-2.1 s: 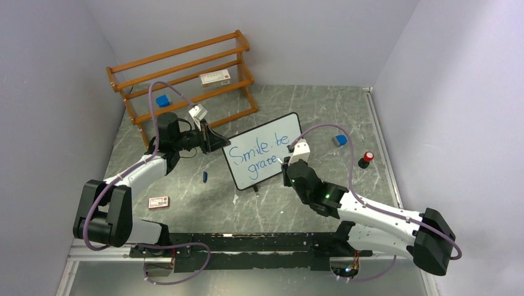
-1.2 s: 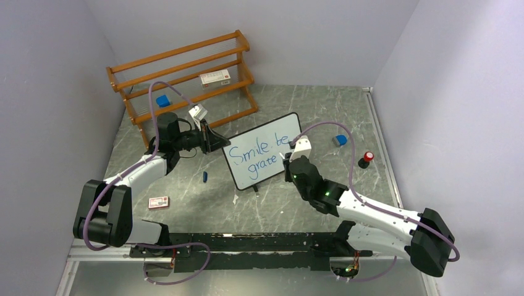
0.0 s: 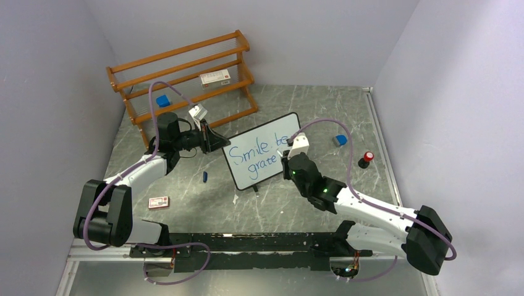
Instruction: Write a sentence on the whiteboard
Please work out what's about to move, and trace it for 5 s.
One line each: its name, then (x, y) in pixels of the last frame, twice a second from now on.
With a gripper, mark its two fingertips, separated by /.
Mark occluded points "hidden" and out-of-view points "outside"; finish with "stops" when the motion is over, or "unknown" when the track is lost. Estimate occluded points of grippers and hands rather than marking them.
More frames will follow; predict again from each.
white marker pen: (282, 157) (283, 162) (284, 171) (285, 166) (284, 164) (284, 162) (283, 160) (285, 160) stops
robot's right gripper: (283, 159)/(285, 159) (284, 164)/(285, 164) (284, 172)/(286, 172) (284, 167)/(286, 167) (283, 164)/(285, 163) (282, 162)/(283, 162) (284, 162)/(285, 161) (286, 159)/(288, 159) (287, 160)/(289, 160) (286, 162)/(288, 161) (287, 165)/(289, 165)

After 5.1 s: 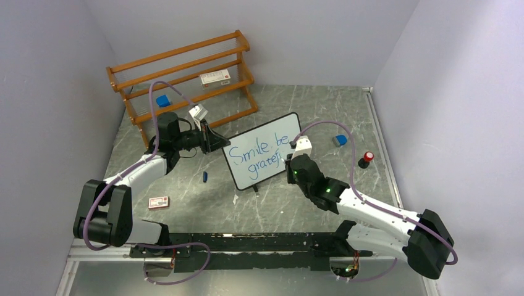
white marker pen: (287, 163) (288, 161) (288, 160) (288, 158) (289, 160) (289, 162) (291, 160) (291, 156) (291, 153) (292, 157) (293, 159)
robot's right gripper: (287, 165)/(289, 165) (289, 164)/(291, 163) (289, 161)/(291, 161) (289, 159)/(290, 159) (289, 160)/(290, 160) (290, 164)/(291, 164) (292, 163)/(293, 162) (291, 155)/(293, 155) (291, 153)/(292, 153) (292, 159)/(293, 159) (292, 163)/(294, 162)

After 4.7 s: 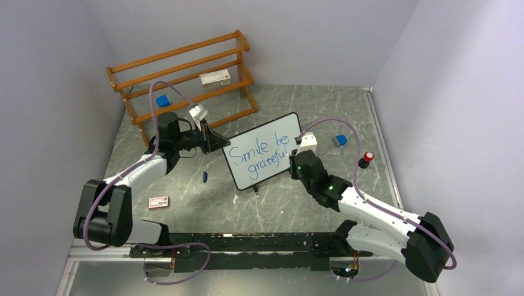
white marker pen: (292, 159) (293, 160) (294, 160) (296, 159) (297, 159) (300, 157) (308, 153) (317, 151) stops
robot's left gripper: (230, 142)/(230, 143) (230, 142)/(230, 143) (230, 142)/(230, 143) (230, 142)/(230, 143) (230, 142)/(230, 143) (229, 142)/(230, 143) (221, 128)/(228, 135) (189, 132)/(209, 135) (184, 168)/(202, 165) (196, 178)/(206, 177) (204, 176)/(209, 175)
robot's right gripper: (292, 161)/(294, 161) (293, 163)/(295, 163) (294, 162)/(296, 161) (296, 160)/(298, 159) (296, 161)/(297, 161) (299, 160)/(300, 160) (308, 153)/(310, 153) (317, 152)/(319, 152) stops

